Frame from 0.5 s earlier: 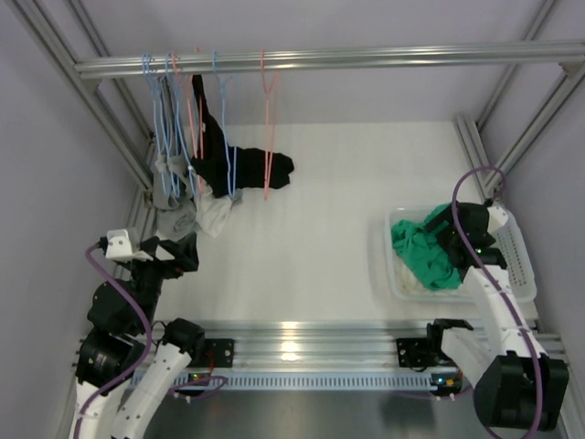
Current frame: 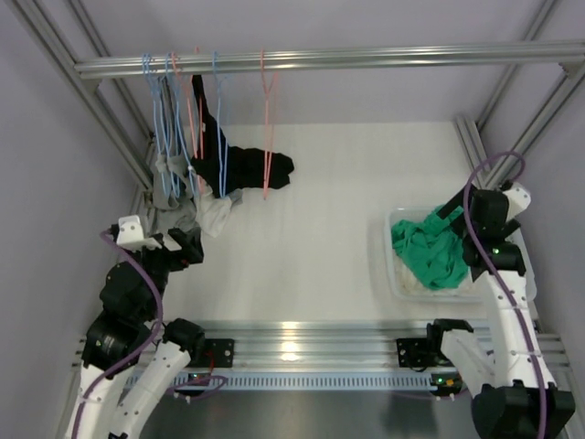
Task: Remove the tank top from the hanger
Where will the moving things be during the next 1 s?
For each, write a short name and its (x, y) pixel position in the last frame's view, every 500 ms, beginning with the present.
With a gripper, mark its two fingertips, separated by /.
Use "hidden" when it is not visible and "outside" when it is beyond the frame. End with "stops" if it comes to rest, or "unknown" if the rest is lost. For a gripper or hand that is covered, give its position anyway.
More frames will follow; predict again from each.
robot's left gripper: (162, 234)/(197, 228) (147, 222)/(185, 210) (137, 230)/(177, 220)
robot's right gripper: (450, 208)/(478, 231) (453, 181)/(498, 188) (478, 215)/(528, 222)

